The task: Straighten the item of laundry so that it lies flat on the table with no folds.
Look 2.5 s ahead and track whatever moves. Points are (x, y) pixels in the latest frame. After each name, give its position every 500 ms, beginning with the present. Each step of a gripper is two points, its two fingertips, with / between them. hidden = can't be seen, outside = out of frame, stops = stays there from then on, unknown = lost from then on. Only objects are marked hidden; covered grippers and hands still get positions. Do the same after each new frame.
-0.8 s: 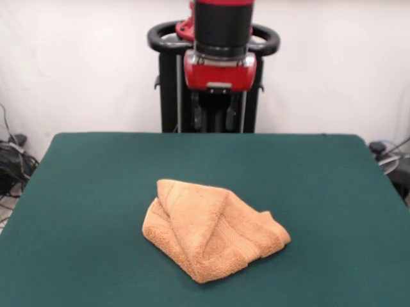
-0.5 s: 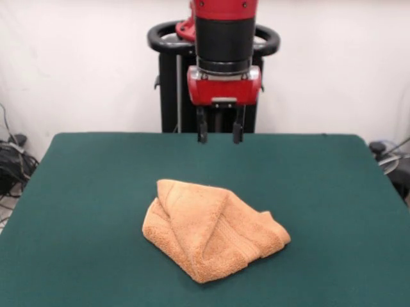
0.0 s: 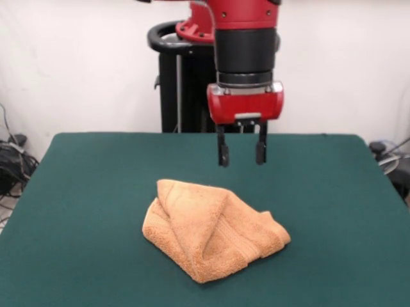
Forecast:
gripper: (262, 165)/(237, 167) (271, 189)/(247, 192) (248, 218)/(228, 223) (227, 222)/(214, 233) (223, 214)/(214, 227) (221, 202)/(212, 215)

